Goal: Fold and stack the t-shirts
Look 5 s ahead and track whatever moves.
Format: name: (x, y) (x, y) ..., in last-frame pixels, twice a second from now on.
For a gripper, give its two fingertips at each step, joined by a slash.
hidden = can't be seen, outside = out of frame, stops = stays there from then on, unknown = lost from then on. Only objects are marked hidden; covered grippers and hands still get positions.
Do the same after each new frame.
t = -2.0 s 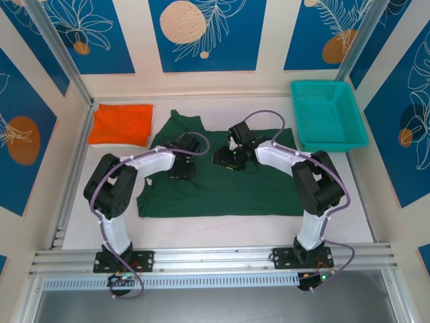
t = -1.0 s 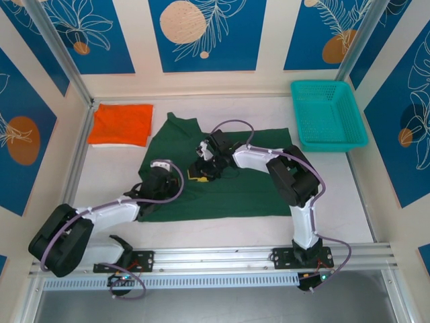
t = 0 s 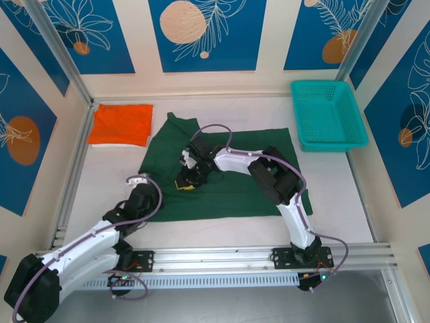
dark green t-shirt: (219, 174) (219, 174) (219, 174) (219, 174) (219, 174) (219, 174) (219, 174) (219, 174) (217, 175) (216, 183) (215, 188)
robot's left gripper: (154, 193)/(157, 192) (154, 204)/(154, 204) (153, 204)/(153, 204) (148, 206)/(148, 206) (148, 205)/(148, 205) (147, 205)/(147, 205) (145, 206)/(145, 206) (154, 184)/(156, 183) (168, 198)/(168, 198) (158, 211)/(160, 211) (157, 183)/(164, 181)
robot's right gripper: (178, 188)/(182, 188) (174, 186)/(183, 186) (175, 185)/(179, 185) (177, 184)/(179, 184) (180, 182)/(181, 182) (190, 172)/(190, 172) (198, 165)/(207, 164) (221, 175)/(233, 177) (232, 201)/(240, 204) (226, 216)/(235, 219) (228, 195)/(246, 202)

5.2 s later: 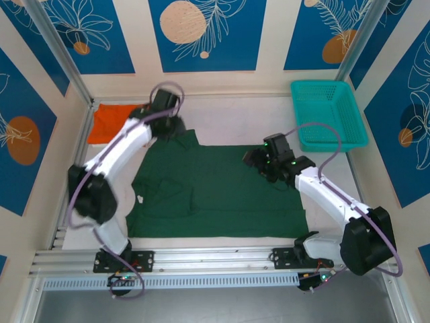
robot's left gripper: (170, 134)/(180, 130) (157, 125)/(167, 119) (162, 124)/(170, 119) (163, 122)/(169, 119) (164, 123)/(169, 121) (165, 123)/(167, 122) (168, 124)/(172, 122) (174, 125)/(174, 125) (170, 123)/(170, 123) (168, 132)/(168, 132) (169, 130)/(169, 130)
robot's right gripper: (247, 160)/(262, 170) (252, 148)/(269, 156) (251, 143)/(268, 151) (253, 138)/(269, 147) (259, 136)/(275, 145) (263, 134)/(279, 144) (263, 136)/(279, 146) (264, 136)/(278, 144) (265, 133)/(277, 138) (272, 140)/(284, 145) (274, 142)/(281, 145)

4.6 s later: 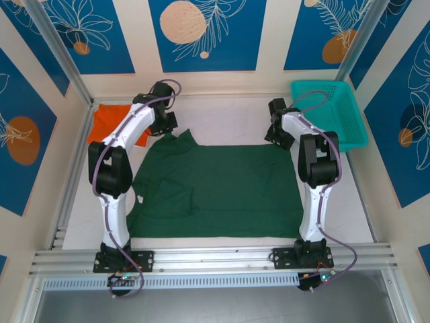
dark green t-shirt: (215, 189) (215, 189) (215, 189) (216, 192) (216, 199) (216, 205) (216, 205) (216, 205) (218, 204) stops
robot's left gripper: (168, 131)/(168, 131) (169, 131)/(169, 131) (171, 132)/(171, 132) (167, 144)/(167, 144) (152, 166)/(152, 166) (118, 186)/(127, 180) (143, 166)/(151, 163) (151, 168)/(158, 166) (145, 169)/(151, 167) (140, 155)/(153, 151) (161, 177)/(170, 176)
robot's right gripper: (273, 141)/(285, 146) (274, 142)/(280, 145) (274, 145)/(275, 145) (277, 149)/(278, 149) (287, 175)/(287, 175) (301, 192)/(309, 199) (286, 180)/(292, 186) (281, 178)/(287, 183) (283, 172)/(291, 181) (275, 151)/(286, 164) (211, 173)/(221, 176)

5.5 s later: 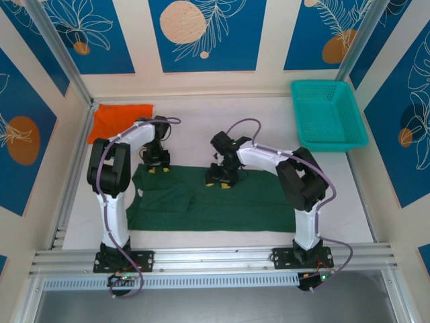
dark green t-shirt: (216, 199) (215, 199) (223, 194) (232, 180) (237, 166) (233, 167) (223, 171) (218, 174) (216, 167) (214, 161) (214, 161)
robot's left gripper: (155, 172)/(164, 171) (148, 163)/(164, 159) (163, 191)/(178, 181) (197, 145)/(212, 139) (197, 123)/(215, 116) (181, 106)/(202, 97) (170, 141)/(188, 134) (188, 136)/(203, 130) (199, 123)/(215, 115) (173, 114)/(192, 105) (173, 191)/(189, 187)
robot's right gripper: (210, 184)/(221, 186) (243, 175)/(254, 181) (254, 184)/(268, 191) (258, 186)/(271, 196) (252, 188)/(266, 196) (242, 198)/(254, 203) (204, 208)/(216, 211) (193, 213)/(205, 214) (182, 198)/(197, 200) (220, 164)/(233, 171) (240, 204)/(250, 210)

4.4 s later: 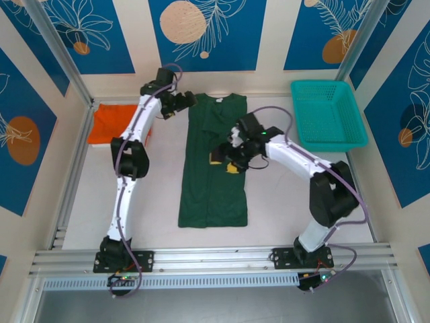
dark green t-shirt: (214, 161) (214, 161) (214, 161) (215, 163) (217, 166) (217, 166) (219, 165) (219, 155) (220, 147) (219, 142) (219, 141)
robot's left gripper: (177, 114)/(195, 105) (172, 181)/(189, 176) (176, 216)/(189, 212) (183, 220)/(186, 218) (176, 222)/(187, 219) (184, 229)/(190, 227) (186, 226)/(186, 226) (195, 204)/(195, 204) (198, 155)/(198, 155) (193, 143)/(193, 143) (189, 138)/(194, 134)
robot's right gripper: (211, 164)/(224, 170) (239, 201)/(250, 207) (238, 215)/(248, 219) (242, 223)/(243, 224) (247, 229)/(248, 229) (248, 230)/(248, 230) (249, 230)/(250, 230) (250, 206)/(250, 206) (251, 160)/(251, 160) (248, 144)/(248, 144) (246, 136)/(250, 143)

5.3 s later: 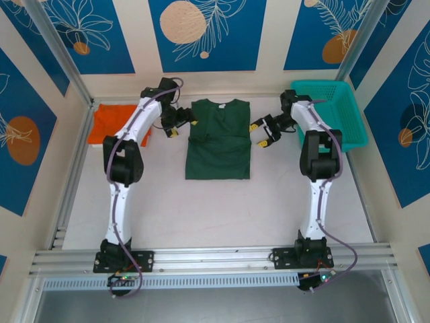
dark green t-shirt: (219, 141) (219, 141) (219, 141) (220, 141) (219, 144) (216, 148) stops
robot's left gripper: (179, 134)/(195, 125) (178, 182)/(192, 174) (186, 180)/(191, 177) (188, 174)/(188, 174) (180, 184)/(180, 184) (184, 152)/(189, 150) (192, 149)/(202, 142) (194, 135)/(204, 128) (196, 137)/(204, 135) (189, 145)/(198, 142) (175, 152)/(195, 147)
robot's right gripper: (250, 132)/(257, 143) (249, 174)/(254, 181) (244, 176)/(247, 179) (250, 177)/(251, 178) (250, 189)/(256, 194) (247, 159)/(250, 163) (241, 151)/(244, 155) (245, 149)/(247, 153) (231, 145)/(234, 148) (236, 147)/(240, 152) (237, 140)/(250, 155)

